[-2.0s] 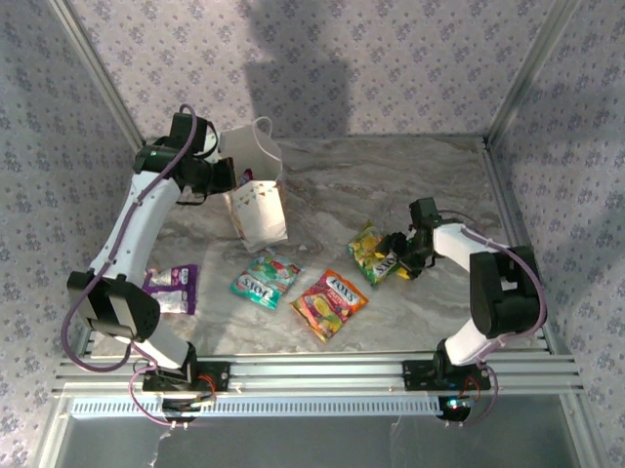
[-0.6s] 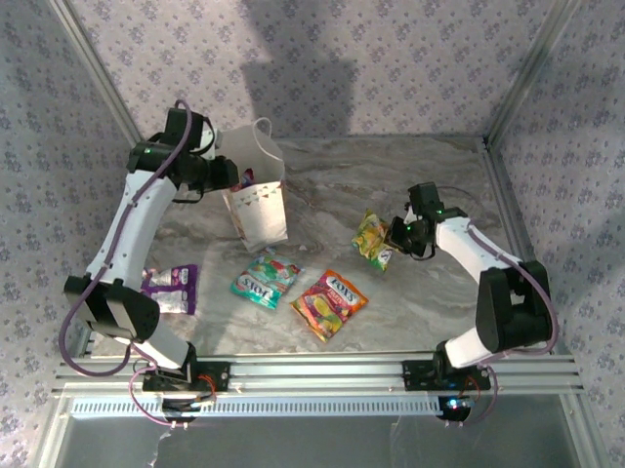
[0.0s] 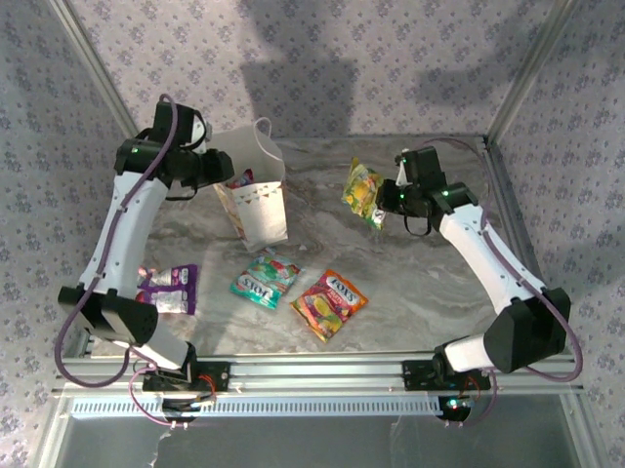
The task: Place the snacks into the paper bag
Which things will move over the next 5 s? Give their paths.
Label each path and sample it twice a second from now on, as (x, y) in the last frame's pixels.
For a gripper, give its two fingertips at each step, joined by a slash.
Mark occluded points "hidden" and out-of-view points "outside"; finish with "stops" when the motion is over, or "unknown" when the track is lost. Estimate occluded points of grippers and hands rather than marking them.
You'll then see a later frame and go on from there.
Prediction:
yellow-green snack packet: (365, 194) (357, 162) (328, 136) (309, 128) (294, 125) (287, 124) (280, 127) (272, 127) (265, 127) (262, 119) (258, 124)
white paper bag: (251, 187) (250, 187) (250, 187) (250, 187) (250, 187) (251, 187) (255, 187) (260, 185) (264, 183) (258, 182) (256, 182)
robot's left gripper: (216, 176)/(229, 172) (196, 181)/(214, 174) (189, 180)/(208, 170) (192, 173)/(210, 163) (198, 171)/(207, 166) (206, 165)/(208, 164) (226, 160)/(227, 159) (238, 150)/(239, 149) (239, 152)/(240, 152) (219, 151)/(225, 150) (213, 154)/(219, 152)
robot's right gripper: (380, 198)/(383, 199) (370, 168)/(373, 169) (341, 144)/(344, 144) (318, 136)/(322, 135) (308, 133)/(313, 132) (302, 134)/(308, 132) (292, 137)/(298, 135) (288, 134)/(294, 133) (279, 135)/(285, 135) (276, 129)/(280, 129) (271, 134)/(276, 136)

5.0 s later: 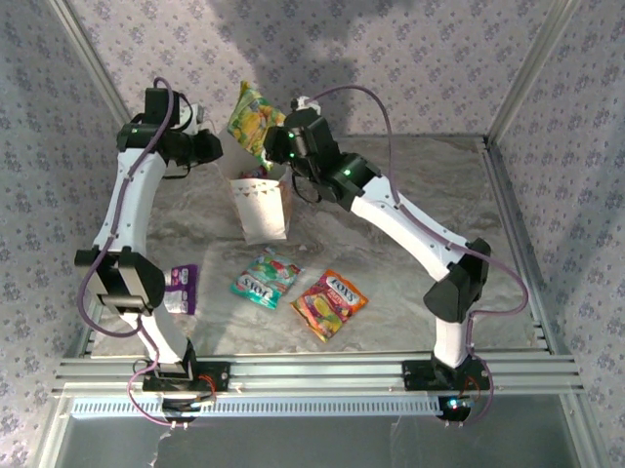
yellow-green snack packet: (258, 124) (255, 118) (241, 119) hidden hidden (261, 182) stops
robot's left gripper: (213, 154)/(219, 152) (209, 157)/(215, 155) (208, 158)/(214, 156) (209, 159)/(214, 157) (209, 159)/(213, 157) (206, 156)/(214, 153) (203, 161)/(215, 156) (208, 162)/(221, 158) (209, 163)/(223, 159) (209, 163)/(224, 159) (212, 174)/(227, 170)
robot's right gripper: (271, 134)/(276, 136) (267, 129)/(272, 131) (252, 132)/(259, 133) (256, 132)/(264, 133) (266, 134)/(274, 135) (285, 146)/(298, 146) (324, 160)/(348, 161) (356, 198)/(384, 204) (364, 234)/(391, 245) (363, 260)/(390, 273) (349, 283)/(378, 294)

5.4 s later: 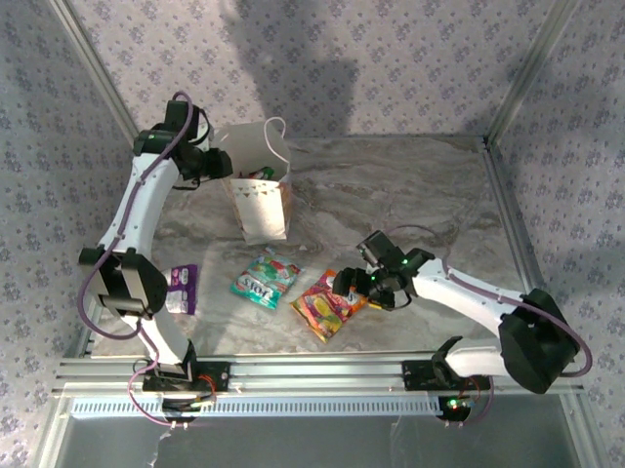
orange Fox's candy packet: (329, 304) (329, 304) (329, 304) (319, 298) (319, 298) (319, 298) (319, 299) (317, 299) (313, 299) (318, 295) (330, 282)
robot's left gripper: (212, 175)/(227, 172) (215, 175)/(230, 171) (215, 177)/(230, 173) (215, 178)/(230, 175) (215, 179)/(230, 175) (214, 181)/(229, 178) (213, 186)/(228, 182) (212, 184)/(228, 180) (213, 185)/(229, 181) (211, 183)/(230, 179) (200, 171)/(221, 166)
robot's right gripper: (338, 293)/(368, 303) (333, 302)/(364, 315) (336, 302)/(360, 313) (342, 288)/(352, 291) (334, 284)/(357, 290) (323, 301)/(353, 307) (316, 303)/(346, 313) (309, 304)/(339, 313) (315, 304)/(329, 309) (323, 300)/(328, 302) (337, 288)/(340, 289)

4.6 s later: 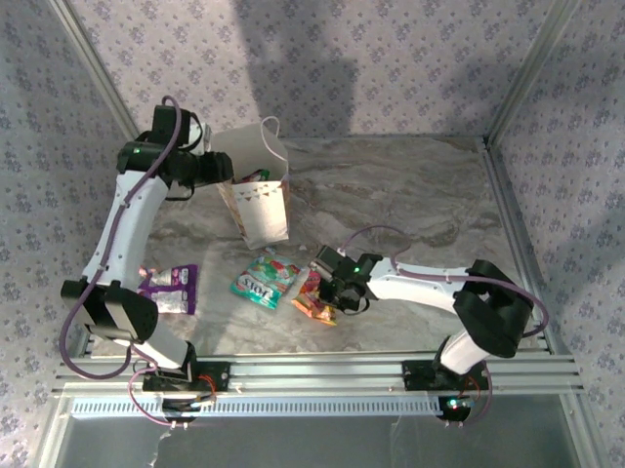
orange Fox's candy packet: (319, 294) (333, 279) (338, 252) (333, 218) (325, 185) (300, 167) (273, 155) (250, 145) (234, 141) (234, 138) (245, 138)
robot's left gripper: (210, 177)/(228, 172) (197, 174)/(219, 168) (186, 173)/(210, 165) (191, 167)/(211, 159) (195, 168)/(211, 160) (204, 169)/(216, 163) (213, 167)/(214, 167) (223, 166)/(224, 165) stops
robot's right gripper: (326, 300)/(330, 301) (341, 284)/(344, 285) (348, 258)/(350, 258) (347, 217)/(349, 217) (339, 196)/(340, 195) (311, 177)/(312, 177) (286, 165)/(287, 165) (265, 155)/(266, 155) (243, 153)/(244, 153) (245, 146)/(246, 145) (258, 146)/(259, 146)

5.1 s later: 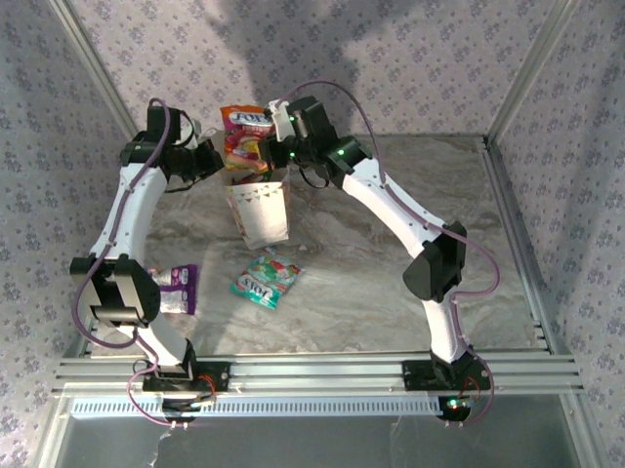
orange Fox's candy packet: (248, 139) (262, 145) (254, 158) (253, 164) (253, 172) (253, 176) (252, 177) (251, 178) (250, 179) stops
robot's left gripper: (220, 166)/(221, 166) (220, 166)/(221, 166) (220, 167)/(221, 166) (221, 167)/(222, 166) (223, 167)/(224, 167) (225, 169)/(225, 168) (224, 170)/(225, 169) (226, 171)/(228, 171) (225, 176)/(227, 175) (223, 180)/(225, 178) (223, 182)/(225, 180)
robot's right gripper: (260, 148)/(261, 147) (275, 151)/(276, 150) (269, 162)/(270, 161) (267, 169)/(270, 166) (266, 172)/(273, 165) (265, 170)/(275, 162) (265, 166)/(276, 158) (295, 197)/(312, 186) (312, 236)/(331, 230) (300, 274)/(322, 271) (291, 291)/(314, 293)

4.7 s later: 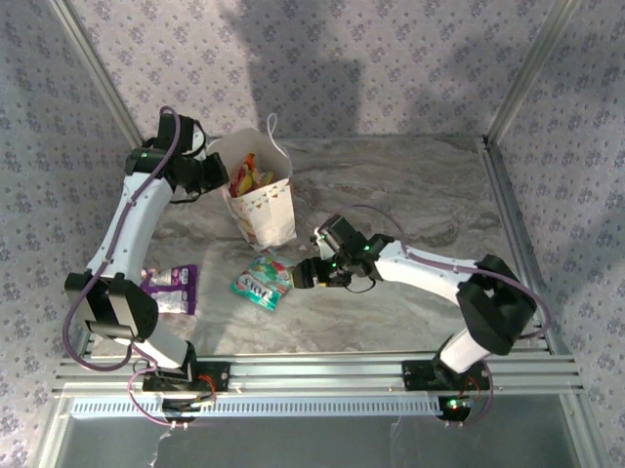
teal Fox's candy packet: (266, 280) (266, 281) (266, 281) (265, 281) (263, 280) (280, 283) (306, 267) (317, 230) (303, 194) (279, 161) (261, 143)
robot's left gripper: (223, 181)/(226, 179) (222, 184)/(225, 183) (222, 185)/(224, 184) (221, 186)/(224, 185) (221, 186)/(224, 185) (221, 187)/(225, 185) (219, 186)/(223, 184) (215, 181)/(217, 181) (212, 170)/(215, 170) (209, 175)/(219, 173) (190, 175)/(198, 172)
robot's right gripper: (296, 283)/(318, 283) (285, 288)/(307, 292) (274, 283)/(295, 290) (276, 280)/(289, 288) (279, 280)/(283, 283) (296, 280)/(297, 280) (324, 267)/(325, 267) (332, 232)/(334, 232) (318, 179)/(319, 179) (293, 152)/(294, 151) (275, 144)/(276, 144)

